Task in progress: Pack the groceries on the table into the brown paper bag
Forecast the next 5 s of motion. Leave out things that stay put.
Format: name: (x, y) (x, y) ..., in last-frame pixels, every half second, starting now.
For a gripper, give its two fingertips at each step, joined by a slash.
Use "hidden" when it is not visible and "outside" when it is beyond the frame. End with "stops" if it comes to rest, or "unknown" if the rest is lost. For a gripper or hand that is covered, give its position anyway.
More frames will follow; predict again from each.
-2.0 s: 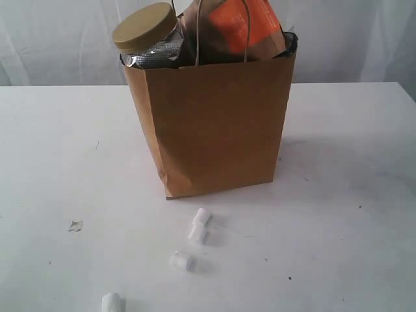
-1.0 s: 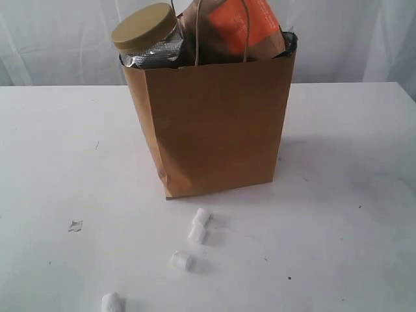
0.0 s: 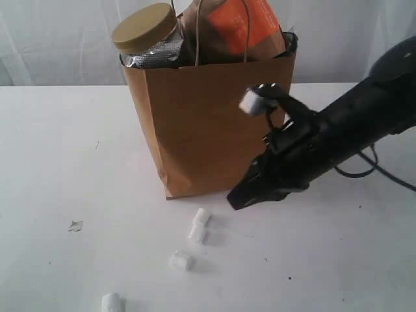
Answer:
robot's right gripper: (234, 201)/(234, 201) (188, 252)/(193, 241) (159, 266)/(175, 232) (173, 275)/(185, 246) (177, 269)/(182, 256) (184, 254)/(187, 247) (275, 166)/(279, 163) outside outside outside (255, 29)/(258, 28)

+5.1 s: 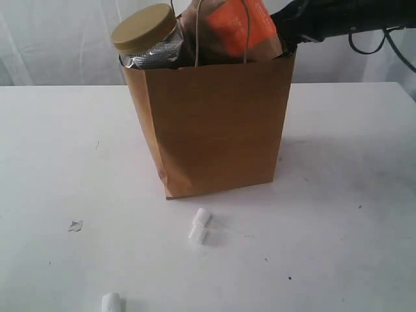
robot's left gripper: outside outside outside outside outside outside outside (92, 213)/(93, 293) (96, 263)/outside (89, 272)/outside (98, 276)/outside
robot's right gripper: (254, 30)/(259, 28) (250, 30)/(264, 25) (321, 21)/(336, 12) (382, 110)/(383, 110) (287, 234)/(287, 234) (257, 205)/(257, 205) (256, 206)/(257, 206) (256, 209)/(257, 209) (258, 214)/(258, 214) stops

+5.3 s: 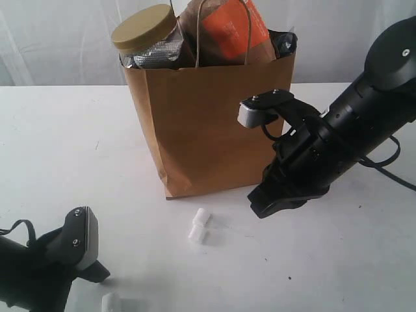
white marshmallow: (111, 303) (111, 303) (113, 298) (104, 189) (103, 6) hidden hidden (205, 5) (206, 17) hidden hidden
robot's left gripper: (103, 280)/outside (102, 282)/outside (111, 293)/outside (95, 198)/(99, 205) outside/(96, 0) outside outside outside outside/(205, 21) (169, 8)/(197, 41) outside/(194, 21)
robot's right gripper: (257, 210)/(257, 210) (256, 209)/(256, 209) (256, 209)/(256, 209) (386, 186)/(386, 186) (401, 205)/(401, 205) (386, 208)/(386, 208) (373, 209)/(373, 209) stops

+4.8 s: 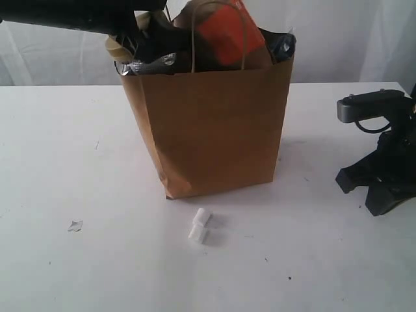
white marshmallow: (198, 234) (198, 234) (198, 234) (198, 234) (198, 234) (198, 234) hidden hidden hidden hidden (206, 188)
robot's left gripper: (160, 4)/(192, 35) outside/(197, 9) outside outside (13, 33)/(15, 31) outside outside outside outside outside outside
robot's right gripper: (372, 209)/(372, 209) (372, 209)/(372, 209) (372, 210)/(372, 210) (374, 210)/(374, 210) (296, 199)/(296, 199) (220, 227)/(221, 226) (203, 243)/(215, 216) (188, 245)/(200, 216) (193, 244)/(199, 228) (184, 222)/(189, 213) (188, 214)/(193, 203)

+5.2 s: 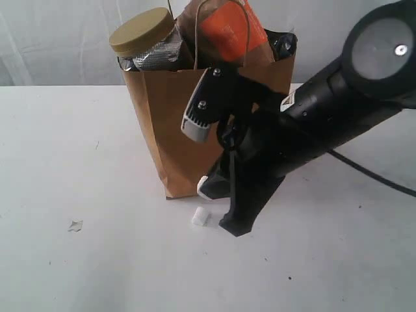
white marshmallow: (206, 188) (239, 112) hidden hidden hidden hidden hidden hidden hidden (337, 136) (337, 136)
robot's right gripper: (205, 194)/(210, 183) (241, 116)/(248, 103) outside outside outside (253, 22)/(266, 17) (251, 20)/(281, 7) outside (387, 2)/outside (415, 78)/outside (350, 119)/(370, 115)

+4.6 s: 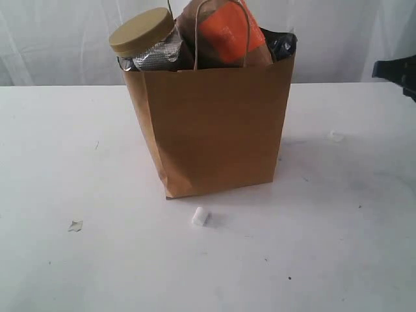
white marshmallow: (337, 136) (337, 136) hidden hidden (336, 135) (336, 135) hidden (339, 139) (348, 118) (324, 46) (287, 3)
robot's right gripper: (406, 85)/outside (346, 120)/(366, 117) (328, 129)/(358, 125) (336, 139)/(342, 138) (358, 103)/(358, 103) (330, 130)/(359, 124) (324, 132)/(351, 128) (333, 136)/(339, 135) (354, 113)/(356, 113) (336, 40)/(338, 40) outside

